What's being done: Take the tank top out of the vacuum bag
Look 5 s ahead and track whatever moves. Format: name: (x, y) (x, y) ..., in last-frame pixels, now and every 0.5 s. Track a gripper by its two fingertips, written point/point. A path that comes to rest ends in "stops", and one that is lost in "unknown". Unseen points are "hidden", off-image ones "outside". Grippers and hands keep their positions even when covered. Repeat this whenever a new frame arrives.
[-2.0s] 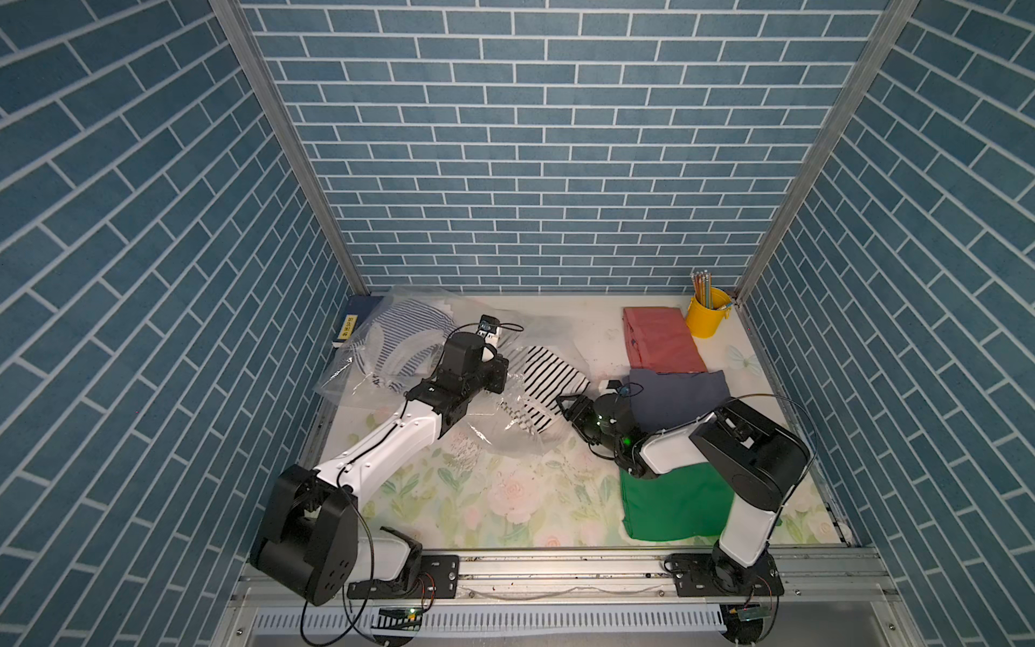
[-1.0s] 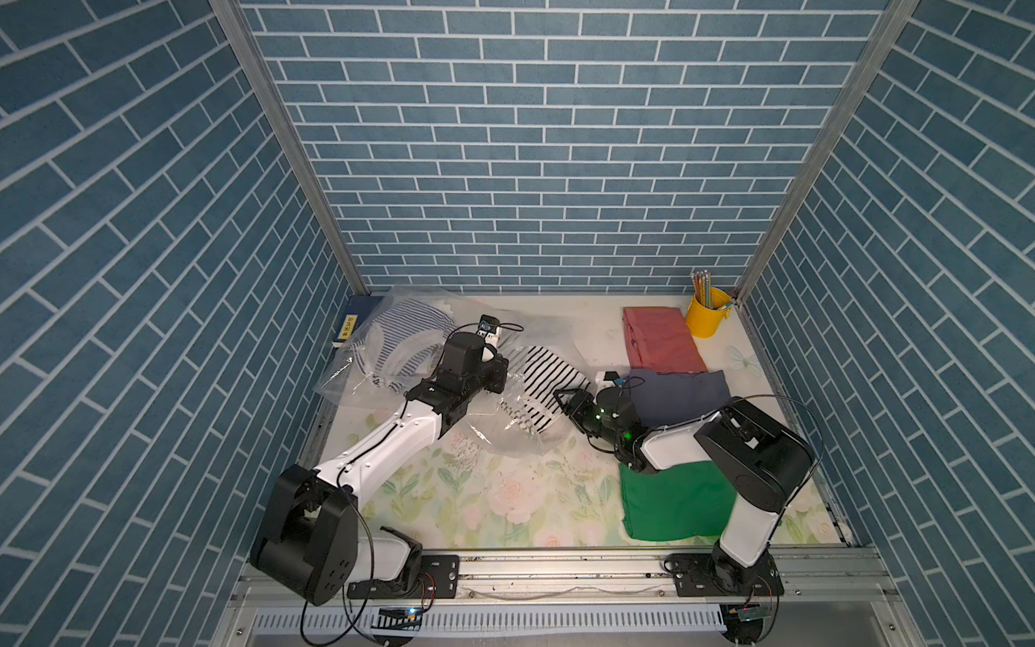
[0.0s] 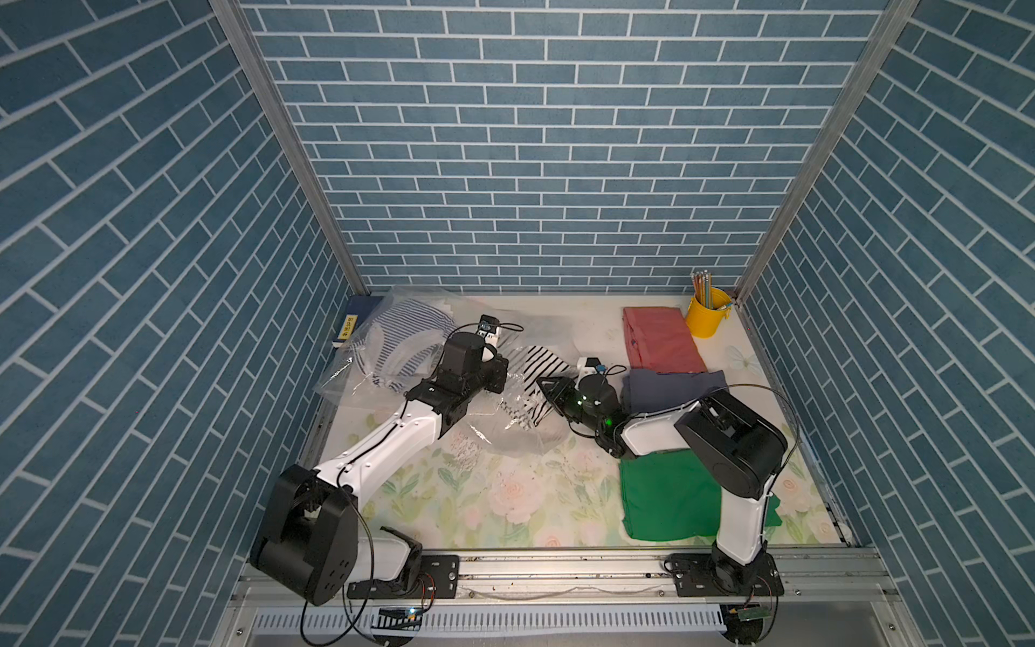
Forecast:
black-and-white striped top: (542, 387) (543, 388) (543, 388) (543, 388) (543, 385) (545, 387) (563, 398) (563, 401) (563, 401) (561, 398) (563, 387)
robot's right gripper: (539, 380)/(544, 386) (546, 392)/(555, 405) (542, 408)/(553, 423) (545, 407)/(549, 416) (546, 400)/(546, 401) (552, 386)/(552, 387) (585, 417)/(586, 418) (587, 422)/(601, 442) (588, 428)/(601, 448) (578, 414)/(584, 423) (578, 380)/(579, 381)

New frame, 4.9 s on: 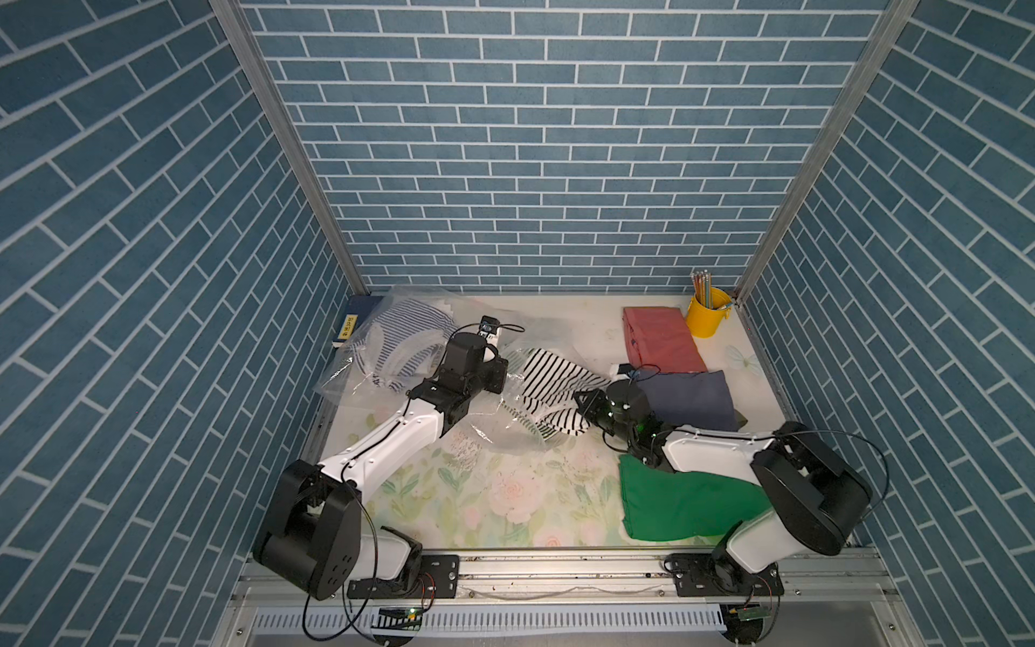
black-and-white striped top: (558, 393) (582, 364) (620, 357) (631, 375) (652, 387) (665, 391) (674, 397) stops
robot's right gripper: (578, 394)/(579, 395) (597, 333)/(599, 333) (632, 320)/(634, 320) (624, 350)/(626, 350) (677, 364)/(679, 364) (695, 364)/(697, 364) (715, 388)/(717, 388) (707, 358)/(749, 362) (626, 381)/(649, 389) (559, 408)/(572, 414) (556, 414)/(568, 422)

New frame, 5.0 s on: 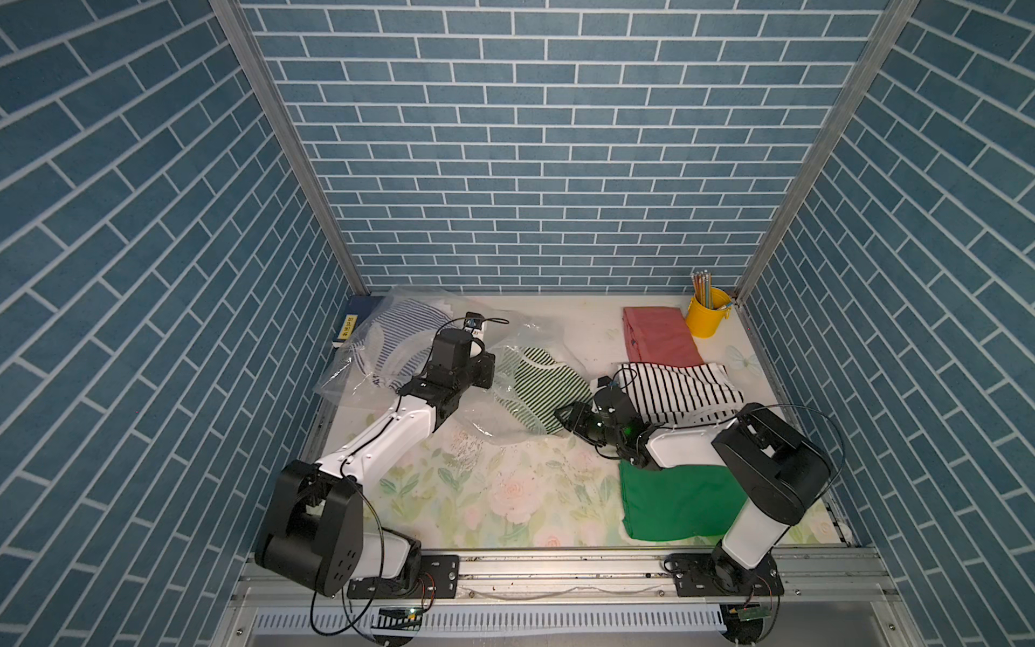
green-and-white striped top: (548, 390) (548, 390) (545, 385) (546, 376) (549, 376) (553, 383) (554, 382) (563, 376) (585, 365) (608, 360) (630, 383)
robot's right gripper: (556, 414)/(568, 422) (556, 416)/(569, 426) (553, 407)/(566, 418) (559, 392)/(560, 392) (566, 379)/(566, 379) (566, 403)/(580, 416) (571, 408)/(571, 409) (583, 376)/(584, 376) (616, 335)/(617, 335) (609, 330)/(609, 330) (666, 363)/(667, 363)

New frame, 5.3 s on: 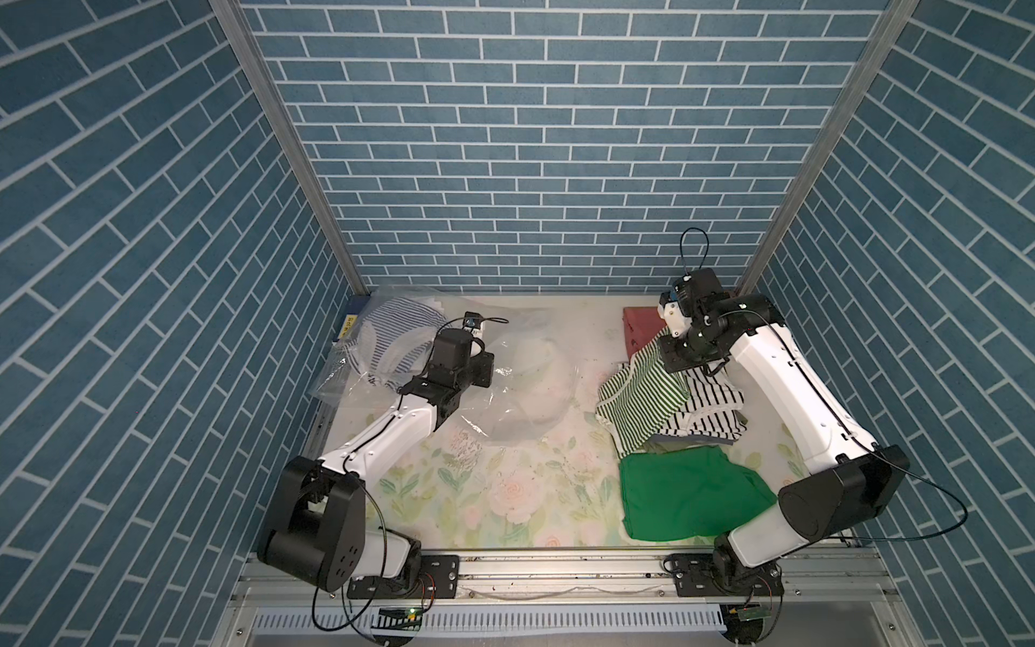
clear plastic vacuum bag: (453, 362) (453, 362) (453, 362) (453, 362) (453, 362) (453, 362) (454, 364) (461, 365) (470, 368) (481, 372) (489, 375)
green-and-white striped top: (644, 396) (645, 374) (652, 379) (667, 390) (675, 399) stops
blue-and-white striped tank top: (401, 341) (401, 341) (401, 341) (401, 341) (401, 341) (401, 341) (401, 341) (407, 343) (418, 347) (427, 351) (433, 354)
robot's left gripper: (483, 354)/(484, 354) (483, 353)/(484, 354) (483, 354)/(484, 354) (483, 354)/(484, 354) (483, 354)/(484, 354) (484, 354)/(485, 354) (503, 350)/(503, 351) (532, 340)/(533, 340) (564, 336)/(565, 336) (578, 338)/(579, 338) (584, 340)/(585, 341)
robot's right gripper: (671, 360)/(672, 360) (665, 336)/(666, 336) (679, 340)/(679, 340) (715, 375)/(716, 375) (730, 401)/(739, 401) (696, 354)/(726, 358) (608, 369)/(628, 372) (536, 388)/(553, 392) (505, 376)/(521, 381) (479, 381)/(493, 385) (453, 372)/(464, 372)

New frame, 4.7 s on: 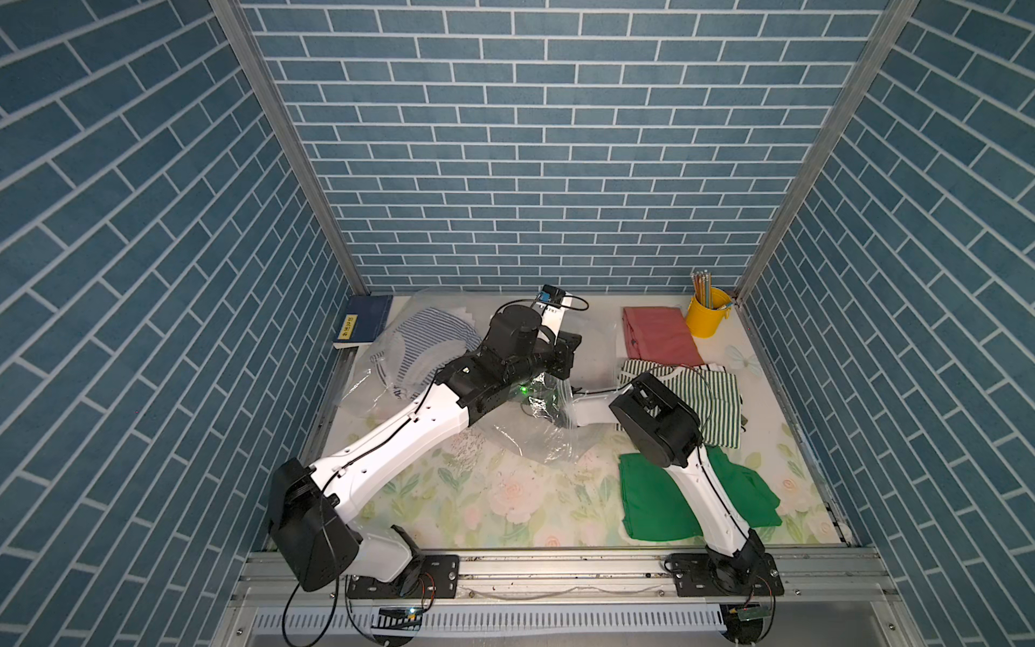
clear plastic vacuum bag: (485, 374) (492, 375) (495, 375) (496, 378) (505, 383) (516, 390) stops
blue-and-white striped tank top: (430, 353) (435, 354) (435, 354) (437, 356) (458, 374) (475, 382) stops
robot's left gripper: (581, 339)/(581, 340) (591, 342)/(591, 343) (596, 342)/(596, 343) (588, 349)/(589, 349) (581, 346)/(581, 347) (550, 338)/(585, 353) (449, 334)/(498, 341) (391, 360)/(429, 338) (414, 381)/(435, 363) (428, 372)/(429, 371) (429, 372)/(430, 371)
robot's right gripper: (470, 381)/(481, 383) (451, 374)/(462, 375) (445, 363)/(457, 365) (457, 371)/(457, 371) (486, 392)/(487, 392) (492, 391)/(509, 393) (493, 389)/(510, 392) (493, 389)/(510, 392) (492, 390)/(509, 393) (497, 388)/(518, 392) (481, 386)/(501, 391)

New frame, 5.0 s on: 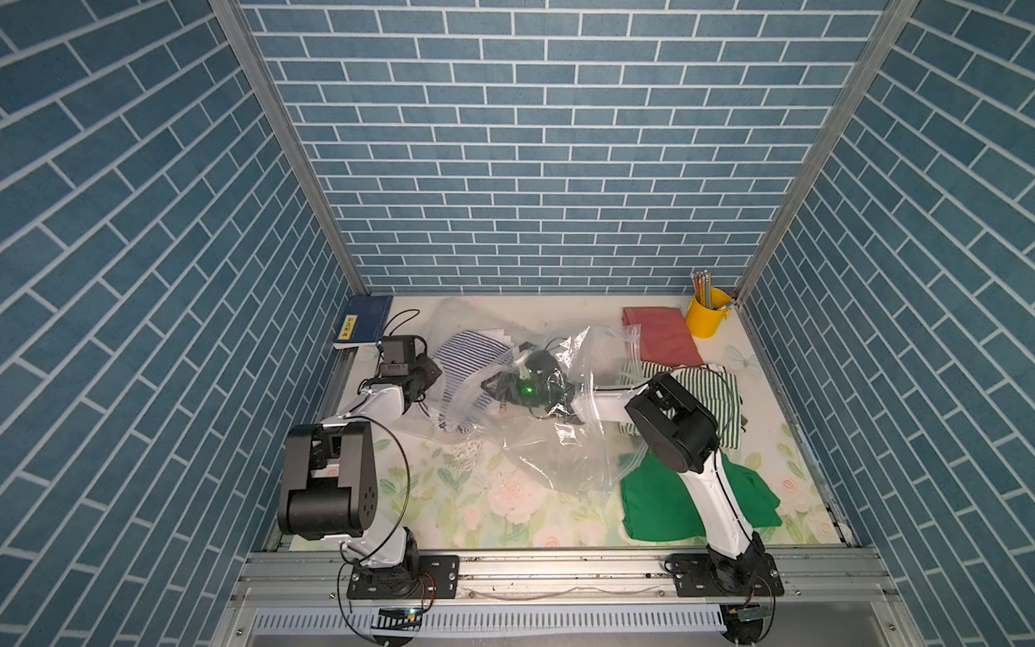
clear plastic vacuum bag: (517, 393) (508, 385) (508, 385) (508, 385) (507, 388) (506, 388) (497, 384) (503, 390) (505, 393) (503, 402) (507, 408)
blue-and-white striped tank top: (471, 380) (463, 378) (490, 388) (511, 394) (508, 397) (505, 398) (499, 399) (510, 414) (523, 420) stops
robot's left gripper: (429, 372)/(430, 371) (429, 375)/(429, 374) (409, 380)/(409, 379) (396, 383)/(397, 382) (390, 384)/(390, 384) (391, 383)/(392, 383) (391, 385)/(392, 384) (392, 387)/(392, 386) (394, 388)/(395, 387) (369, 376)/(394, 344) (418, 328)/(456, 311)
robot's right gripper: (481, 386)/(501, 391) (489, 386)/(490, 386) (520, 400)/(521, 400) (546, 403)/(547, 403) (524, 395)/(545, 393) (528, 356)/(551, 355) (527, 375)/(544, 373) (549, 395)/(550, 395) (573, 406)/(575, 406) (559, 386)/(583, 386) (564, 381)/(586, 382)

